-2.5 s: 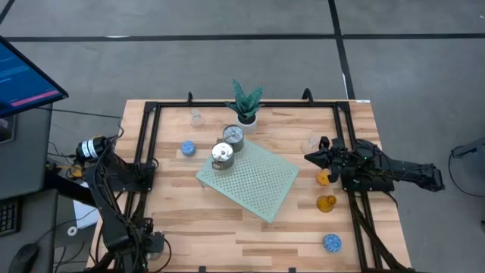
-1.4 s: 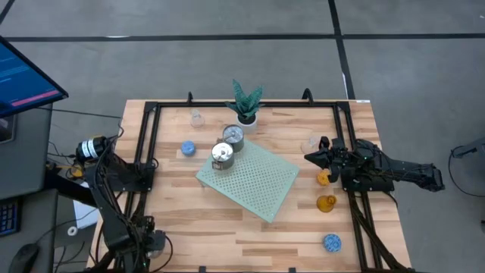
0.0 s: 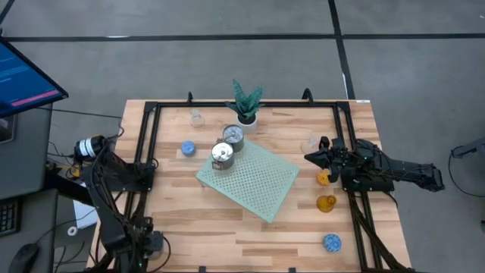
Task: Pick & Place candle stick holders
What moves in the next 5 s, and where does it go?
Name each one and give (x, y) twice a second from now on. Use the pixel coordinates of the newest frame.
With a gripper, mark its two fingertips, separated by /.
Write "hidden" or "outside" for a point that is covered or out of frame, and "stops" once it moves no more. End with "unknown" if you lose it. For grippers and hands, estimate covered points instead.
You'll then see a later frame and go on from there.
silver metal candle holder: (152, 247) (158, 244) (181, 223) (196, 199) (202, 178) (203, 169) (205, 170) (207, 172) stops
left gripper: (150, 245)/(145, 248) (157, 240)/(152, 243) (178, 217)/(174, 221) (192, 193)/(189, 197) (199, 171)/(196, 175) (200, 162)/(198, 165) (203, 162)/(201, 166) (205, 164)/(203, 168) (208, 164)/(205, 168) (210, 161)/(205, 168) (210, 159)/(204, 169)

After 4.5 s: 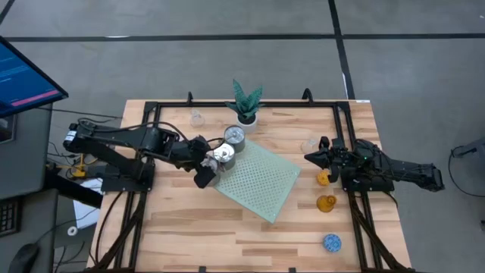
left gripper: (210, 161)/(205, 168) (210, 159)/(204, 169) (211, 158)/(203, 169) (203, 151)/(196, 163) (194, 126)/(185, 136) (184, 101)/(174, 110) (187, 99)/(177, 107) (194, 103)/(183, 110) (201, 107)/(189, 113) (199, 108)/(190, 114) (197, 110)/(192, 113)

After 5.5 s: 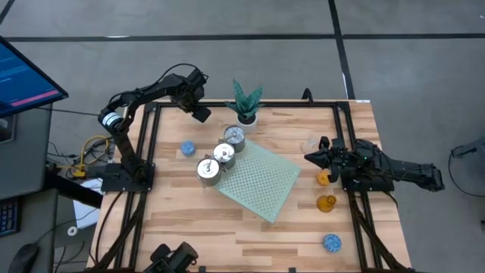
clear glass candlestick holder: (197, 118) (196, 114) (198, 105) (207, 109) (225, 118) (241, 140) (254, 153) (256, 158) (254, 157) stops
left gripper: (196, 110)/(192, 113) (194, 105)/(190, 108) (192, 98)/(188, 101) (200, 104)/(197, 107) (218, 113)/(216, 117) (236, 133)/(234, 137) (252, 145)/(249, 149) (255, 148)/(253, 152) (255, 148)/(251, 152) (254, 147)/(250, 152) (255, 142)/(249, 155)

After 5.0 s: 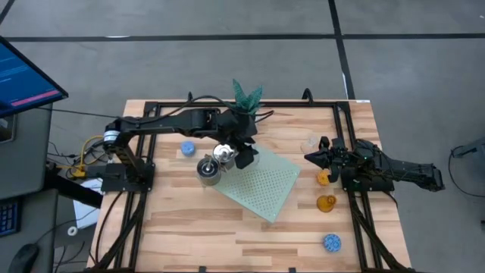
left gripper: (255, 142)/(249, 155) (236, 133)/(230, 146) (244, 145)/(239, 157) (244, 145)/(240, 156) (220, 132)/(219, 145) (195, 120)/(198, 134) (174, 110)/(179, 124) (166, 112)/(168, 119) (156, 113)/(156, 116) (144, 113)/(144, 115) (141, 116)/(141, 119)
right gripper: (305, 158)/(305, 155) (305, 158)/(305, 155) (305, 158)/(305, 155) (305, 158)/(305, 155) (305, 158)/(305, 155) (305, 158)/(305, 155) (305, 157)/(305, 155) (304, 155)/(304, 152) (308, 154)/(308, 152) (318, 157)/(318, 154) (322, 157)/(322, 155)

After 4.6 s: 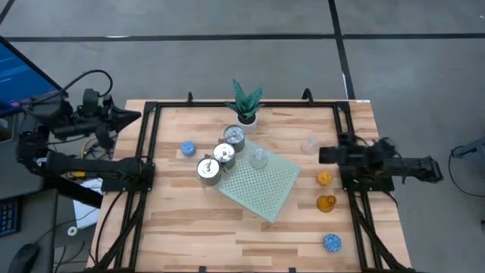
left gripper: (142, 113)/(142, 115) (141, 117)/(141, 120) (139, 121)/(139, 123) (139, 124)/(139, 126) (143, 129)/(143, 131) (143, 130)/(143, 132) (146, 131)/(146, 133) (164, 137)/(164, 139) (175, 140)/(175, 143) (184, 145)/(184, 147) (189, 148)/(189, 150)
right gripper: (321, 158)/(321, 155) (322, 157)/(322, 155) (323, 168)/(321, 166) (308, 205)/(305, 203) (293, 225)/(291, 224) (316, 215)/(313, 214) (345, 191)/(342, 190) (336, 201)/(332, 197) (338, 206)/(329, 199) (336, 206)/(326, 197) (334, 206)/(324, 196)

